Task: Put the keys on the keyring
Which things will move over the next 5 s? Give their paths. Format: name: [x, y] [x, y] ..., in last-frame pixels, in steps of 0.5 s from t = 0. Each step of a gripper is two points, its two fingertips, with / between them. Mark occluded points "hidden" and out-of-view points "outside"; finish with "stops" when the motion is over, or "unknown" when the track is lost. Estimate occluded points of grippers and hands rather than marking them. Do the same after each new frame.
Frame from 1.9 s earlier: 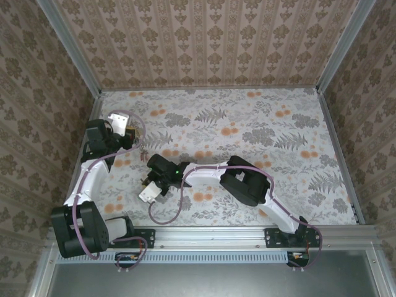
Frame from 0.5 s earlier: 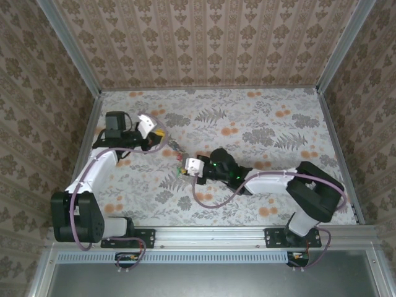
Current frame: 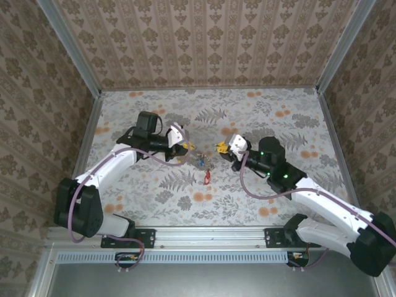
large metal keyring with tagged keys: [199, 161] [211, 163] [213, 165] [216, 162] [219, 157] [220, 159] [220, 160] [220, 161] [220, 162] [222, 162] [224, 161]
robot's left gripper: [192, 148]/[192, 148] [208, 152]/[208, 152] [215, 154]/[215, 154] [216, 154]/[216, 154] [217, 152]/[217, 152] [220, 151]/[220, 151] [222, 153]/[222, 153] stops
robot's right gripper: [217, 147]/[217, 147] [228, 156]/[228, 155] [223, 159]/[223, 159] [221, 155]/[221, 155] [225, 153]/[225, 153] [224, 157]/[228, 152] [231, 160]/[234, 153] [229, 153]/[231, 149] [227, 156]/[228, 154] [227, 160]/[229, 153] [227, 161]/[229, 154]

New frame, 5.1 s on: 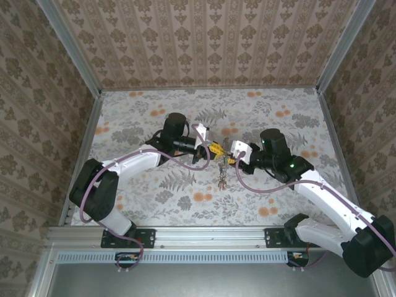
large metal keyring with tagged keys: [224, 161] [223, 161] [221, 161] [222, 164] [219, 165] [219, 165] [218, 165] [218, 166] [217, 167] [219, 166] [220, 165]
robot's left gripper: [223, 154]/[223, 154] [223, 154]/[223, 155] [222, 155]/[222, 155] [221, 159]/[220, 164] [220, 158]/[219, 163] [219, 158]/[218, 163] [221, 158]/[220, 163] [221, 157]/[220, 163] [219, 158]/[218, 165] [220, 161]/[220, 162] [220, 160]/[220, 160]
robot's right gripper: [227, 159]/[228, 155] [225, 157]/[227, 152] [225, 156]/[225, 156] [225, 159]/[225, 158] [225, 159]/[226, 159] [224, 161]/[224, 160] [222, 161]/[222, 161] [222, 162]/[222, 162] [222, 163]/[222, 162] [221, 164]/[222, 160] [224, 164]/[225, 159]

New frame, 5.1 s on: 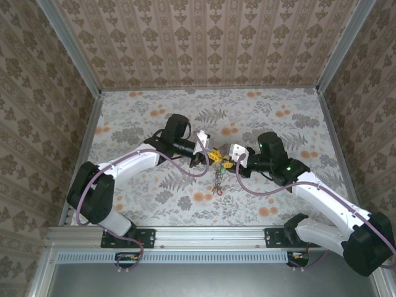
large metal keyring with tagged keys: [220, 165] [218, 165] [216, 165] [217, 165] [219, 164] [220, 165] [221, 172] [222, 179] [209, 183] [205, 184] [205, 184]
robot's left gripper: [221, 160]/[221, 160] [222, 159]/[222, 159] [222, 160]/[221, 161] [220, 160]/[220, 161] [221, 157]/[221, 158] [221, 157]/[221, 158] [224, 158]/[223, 159] [224, 162]/[224, 165] [204, 151]/[205, 153] [164, 147]/[169, 150] [155, 151]/[161, 152]
robot's right gripper: [223, 164]/[224, 159] [222, 160]/[222, 160] [223, 161]/[223, 161] [228, 164]/[230, 157] [226, 161]/[227, 157] [224, 159]/[225, 158] [227, 160]/[227, 160] [227, 159]/[227, 159] [225, 163]/[226, 159] [196, 182]/[194, 174] [197, 189]/[192, 182]

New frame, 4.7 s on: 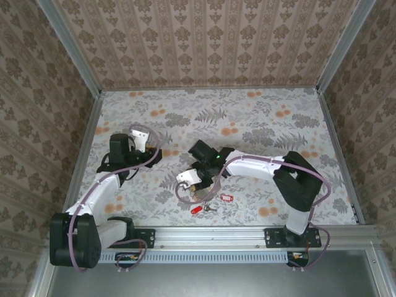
large metal keyring with tagged keys: [205, 184] [205, 184] [207, 184] [206, 184] [209, 184] [205, 170] [207, 165] stops
robot's left gripper: [157, 149]/[162, 151] [155, 151]/[161, 152] [155, 151]/[161, 152] [156, 151]/[161, 152] [162, 149]/[166, 152] [188, 160]/[189, 166] [202, 159]/[203, 165] [206, 160]/[206, 165] [205, 159]/[206, 165] [205, 158]/[205, 164] [208, 159]/[208, 161]
robot's right gripper: [193, 187]/[189, 179] [198, 187]/[194, 180] [196, 184]/[194, 181] [194, 184]/[194, 183] [198, 180]/[198, 180] [206, 164]/[206, 164] [207, 159]/[207, 159] stops

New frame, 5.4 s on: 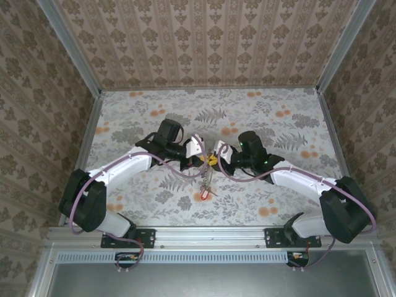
robot's right gripper: [208, 163]/[209, 160] [215, 160]/[216, 155] [214, 163]/[214, 159] [217, 161]/[218, 155] [218, 156]/[219, 154] [212, 162]/[212, 158] [212, 160]/[213, 157] [216, 159]/[216, 159] [218, 161]/[218, 161] stops

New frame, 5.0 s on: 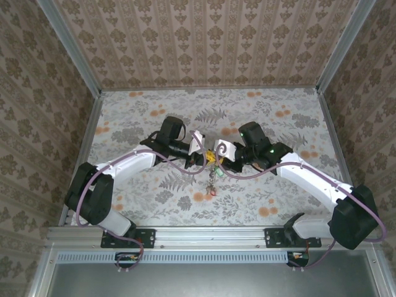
large metal keyring with tagged keys: [214, 168] [213, 164] [213, 165] [215, 165] [215, 162] [216, 163] [217, 163] [217, 164] [216, 166] [219, 166] [222, 165]
robot's right gripper: [216, 163]/[217, 159] [223, 164]/[225, 157] [220, 161]/[220, 158] [218, 160]/[219, 155] [217, 160]/[218, 157] [218, 160]/[218, 158] [221, 166]/[223, 157] [217, 168]/[219, 158] [218, 166]/[218, 165] [219, 161]/[219, 160] [223, 157]/[224, 156]

